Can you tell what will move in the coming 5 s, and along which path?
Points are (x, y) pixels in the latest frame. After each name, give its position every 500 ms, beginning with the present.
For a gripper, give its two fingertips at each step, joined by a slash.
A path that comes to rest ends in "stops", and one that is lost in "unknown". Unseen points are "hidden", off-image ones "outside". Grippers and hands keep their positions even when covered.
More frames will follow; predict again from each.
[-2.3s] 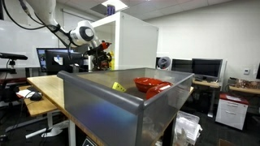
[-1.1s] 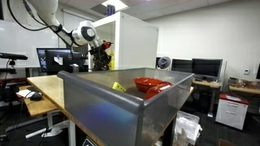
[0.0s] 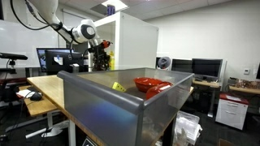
short blue can: hidden hidden hidden (103, 69) (100, 65) (97, 61) (95, 57) (94, 52) (93, 47) (91, 40) (90, 33)
gripper: (107, 69)/(107, 69) (104, 68)/(104, 68) (101, 67)/(101, 67) (99, 66)/(99, 66) (96, 66)/(96, 66) (94, 62)/(94, 62) (88, 54)/(88, 55) (87, 51)/(87, 51) (87, 43)/(86, 43) (85, 36)/(85, 37) (83, 29)/(83, 30)

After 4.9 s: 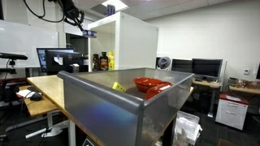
short blue can: (90, 34) (89, 26) (89, 20) (91, 18) (92, 17) (92, 13) (92, 6) (95, 7) (102, 13) (104, 15) (105, 15)
tall blue can: (111, 11) (111, 11) (111, 11) (111, 11) (111, 11) (111, 11) (111, 11) (111, 11) (114, 11) (116, 11) (116, 12)
gripper: (83, 30)/(83, 31) (82, 23)/(82, 23) (82, 16)/(82, 16) (85, 14)/(85, 14) (86, 14)/(86, 14) (85, 8)/(84, 8) (84, 1)/(84, 1) (88, 4)/(88, 4) (97, 14)/(97, 14) (100, 15)/(100, 15) (102, 15)/(101, 15)

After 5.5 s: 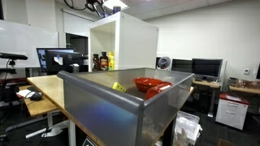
gripper: (105, 12)/(100, 15) (100, 5)/(89, 11) (91, 19)/(79, 22) (89, 33)/(76, 36) (87, 44)/(75, 46) (86, 49)/(75, 50) (85, 52)/(75, 53) (86, 53)/(76, 54) (86, 55)/(80, 55) (88, 56)/(85, 56) (90, 55)/(90, 55)

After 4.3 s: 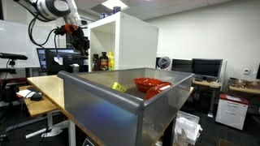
gripper: (87, 56)/(83, 56) (88, 55)/(88, 55) (92, 56)/(92, 56) (94, 56)/(94, 56) (96, 55)/(96, 55) (98, 56)/(98, 56) (102, 56)/(102, 56) (102, 58)/(102, 58) (100, 62)/(100, 62) (95, 66)/(95, 66) (94, 63)/(93, 63)

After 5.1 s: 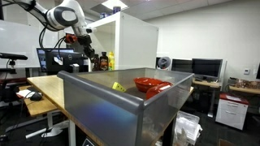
gripper: (93, 63)/(93, 63) (92, 62)/(92, 62) (93, 61)/(92, 61) (93, 61)/(91, 60) (96, 60)/(92, 60) (101, 60)/(96, 61) (106, 63)/(101, 63) (109, 67)/(103, 67) (111, 69)/(105, 69) (111, 72)/(108, 72) (108, 72)/(108, 72)

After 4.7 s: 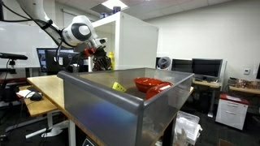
gripper: (110, 72)/(109, 72) (106, 73)/(106, 73) (103, 75)/(103, 75) (105, 72)/(104, 72) (104, 71)/(103, 71) (109, 70)/(102, 71) (112, 68)/(100, 71) (112, 69)/(99, 73) (112, 70)/(99, 73) (112, 70)/(100, 74) (112, 72)/(99, 76)

